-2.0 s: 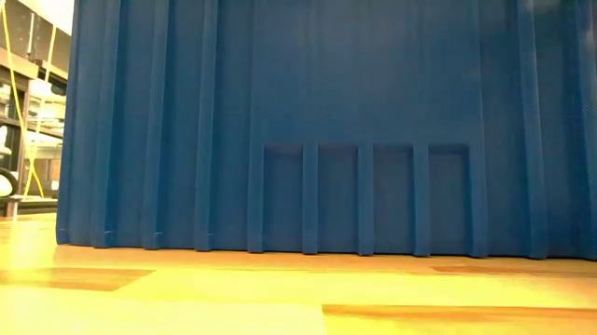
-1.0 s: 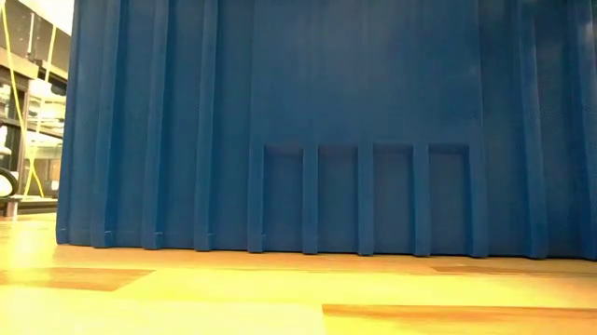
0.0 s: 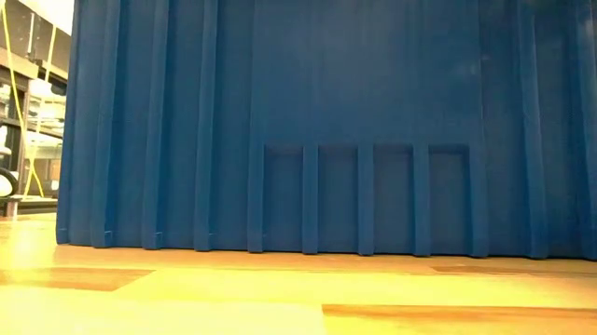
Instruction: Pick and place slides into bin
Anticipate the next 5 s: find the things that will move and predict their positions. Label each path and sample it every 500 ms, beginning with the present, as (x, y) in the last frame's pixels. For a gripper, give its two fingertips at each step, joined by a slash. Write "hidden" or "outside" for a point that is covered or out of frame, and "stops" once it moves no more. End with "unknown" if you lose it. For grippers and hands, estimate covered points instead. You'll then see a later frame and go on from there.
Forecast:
blue ribbed plastic bin: (338, 125) (343, 124) (348, 123) (353, 123) stops

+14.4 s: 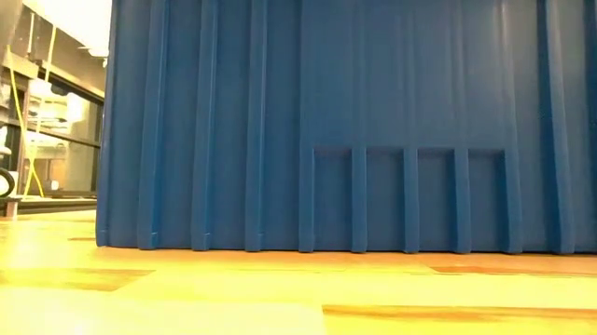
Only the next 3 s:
black robot gripper: outside outside outside outside (140, 79)/(149, 42) (138, 94)/(149, 59) (136, 113)/(149, 80)

